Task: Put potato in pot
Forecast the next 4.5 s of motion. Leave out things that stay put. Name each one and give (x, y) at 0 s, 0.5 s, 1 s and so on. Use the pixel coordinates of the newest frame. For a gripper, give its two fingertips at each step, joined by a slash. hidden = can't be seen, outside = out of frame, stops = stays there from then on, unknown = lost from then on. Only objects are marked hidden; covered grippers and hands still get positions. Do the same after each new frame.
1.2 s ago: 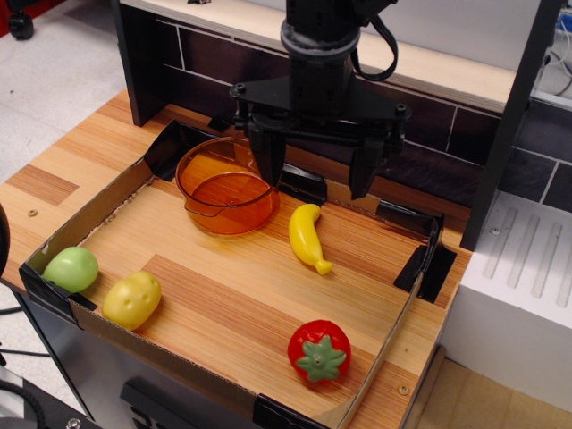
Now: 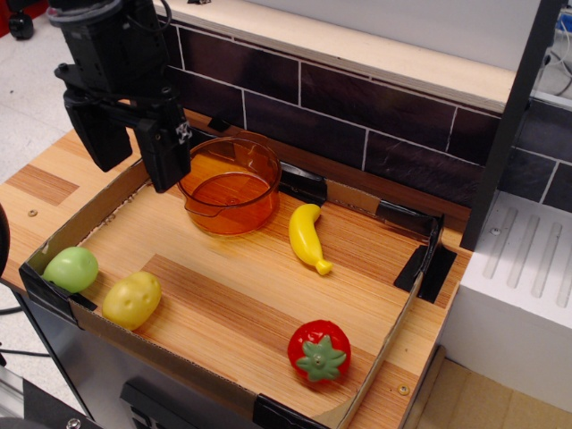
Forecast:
yellow toy potato: (131, 300) (133, 301) (135, 302) (137, 303) (141, 305) (155, 288) (198, 198) (228, 127) (225, 147) (240, 185)
black robot gripper: (109, 168)/(166, 189) (115, 208)/(170, 233) (121, 248)/(173, 277) (126, 282)/(176, 314) (128, 291)/(176, 322) (140, 282)/(187, 310) (180, 201)/(231, 215) (205, 137)/(260, 141) (195, 145)/(252, 150) (197, 157)/(262, 161)

